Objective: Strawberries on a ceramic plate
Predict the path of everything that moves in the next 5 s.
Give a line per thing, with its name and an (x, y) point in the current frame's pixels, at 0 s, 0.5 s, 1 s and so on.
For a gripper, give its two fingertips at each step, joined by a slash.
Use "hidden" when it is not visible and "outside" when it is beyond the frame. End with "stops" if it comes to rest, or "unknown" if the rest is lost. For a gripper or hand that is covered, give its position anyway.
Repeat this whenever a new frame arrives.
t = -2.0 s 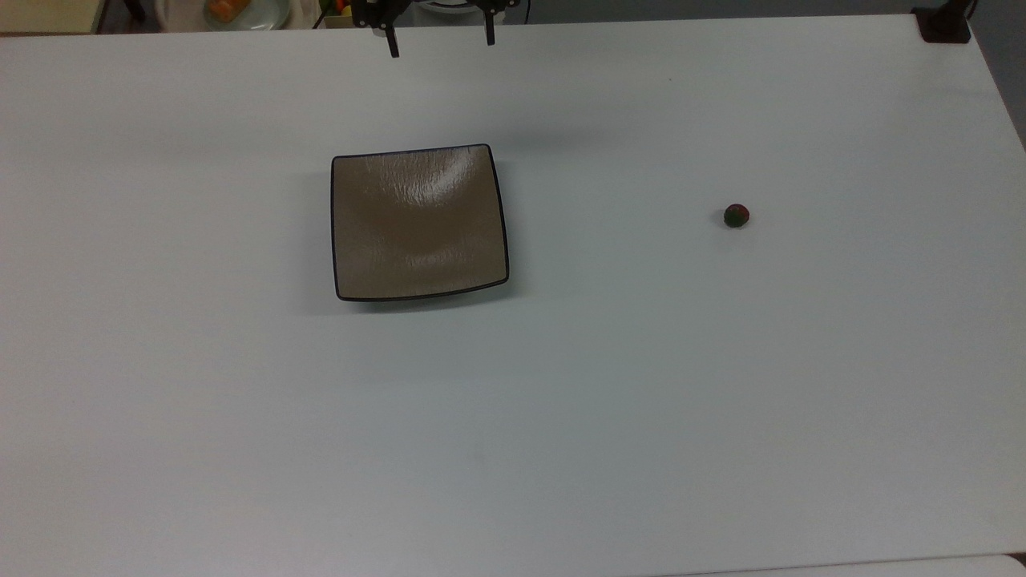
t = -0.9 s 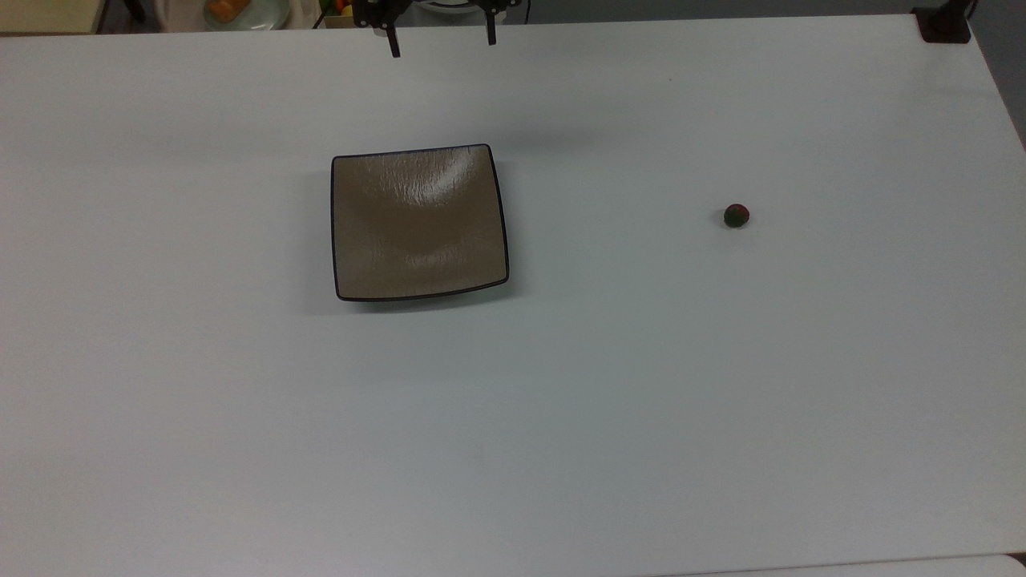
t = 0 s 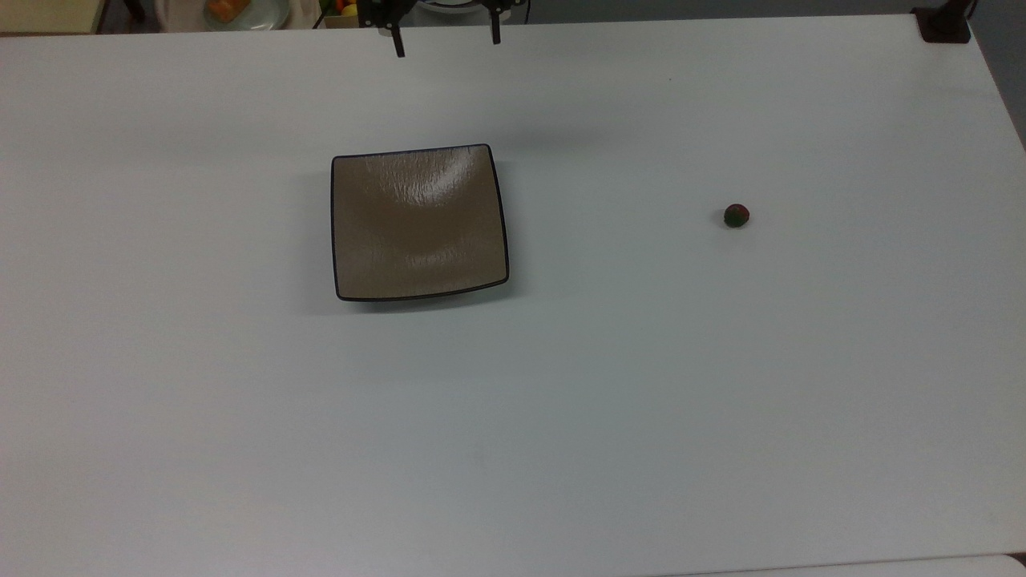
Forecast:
small red and green strawberry: (736, 215) (736, 215) (736, 215) (736, 215) (736, 215) (736, 215) (736, 215) (736, 215) (734, 215) (720, 207) (696, 184)
gripper: (405, 51)/(492, 39) (464, 22)/(553, 10) (560, 7)/(648, 1) (662, 57)/(747, 51) (693, 124)/(770, 122) (701, 167)/(773, 169) (700, 194)/(767, 197) (701, 209)/(761, 211) (720, 216)/(744, 217) (719, 219)/(742, 219) (684, 182)/(709, 185)

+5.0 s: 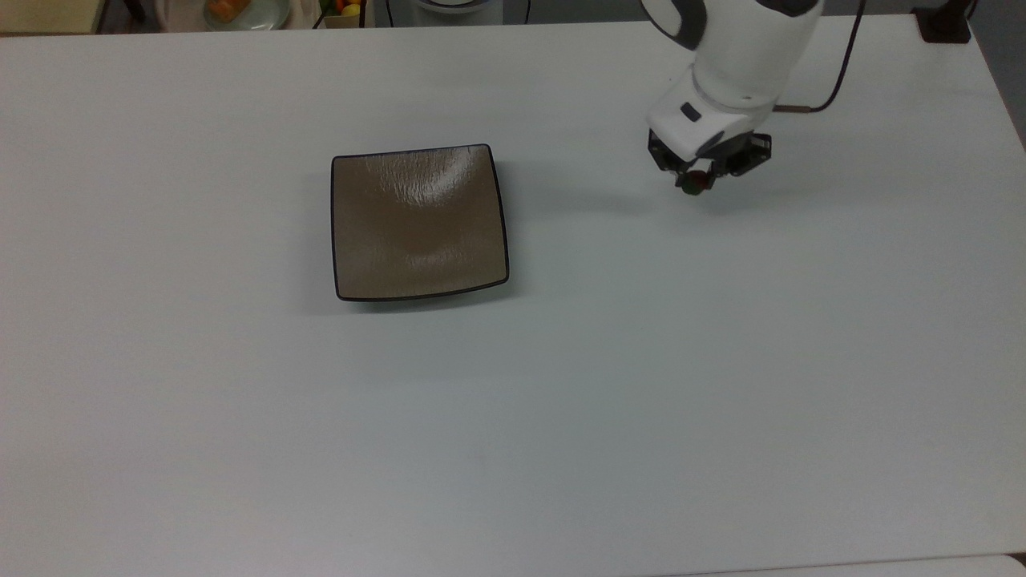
small red and green strawberry: (694, 183) (634, 128) (532, 128) (453, 142) (426, 171) (412, 203) (412, 220) (436, 233) stops
gripper: (683, 179)/(708, 182) (620, 126)/(647, 125) (520, 124)/(546, 124) (447, 135)/(470, 138) (422, 161)/(442, 167) (406, 198)/(425, 205) (402, 211)/(421, 219) (385, 204)/(435, 224) (386, 176)/(447, 190) (378, 75)/(457, 82) outside

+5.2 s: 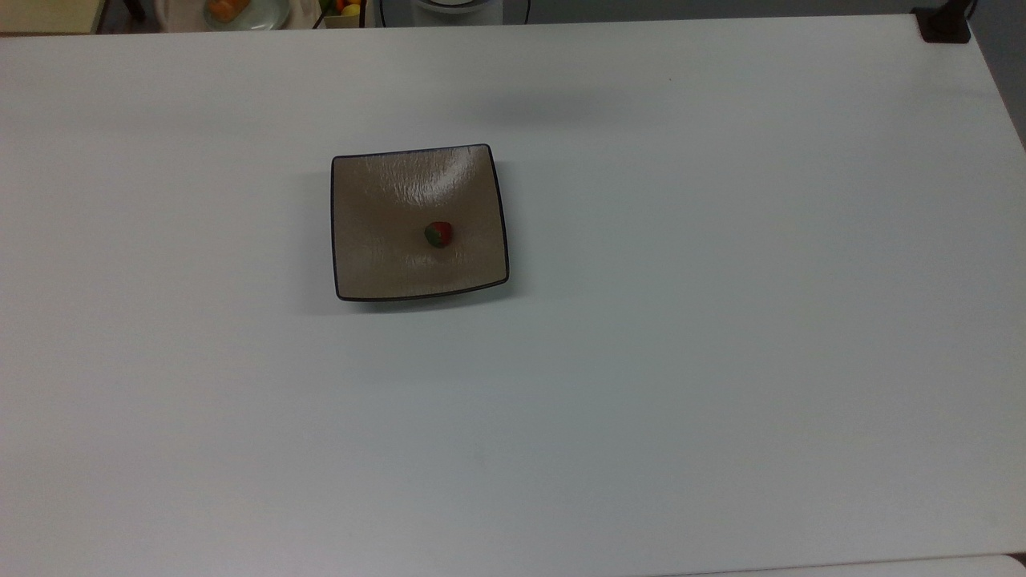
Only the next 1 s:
gripper: outside outside (370, 19)/(459, 17)

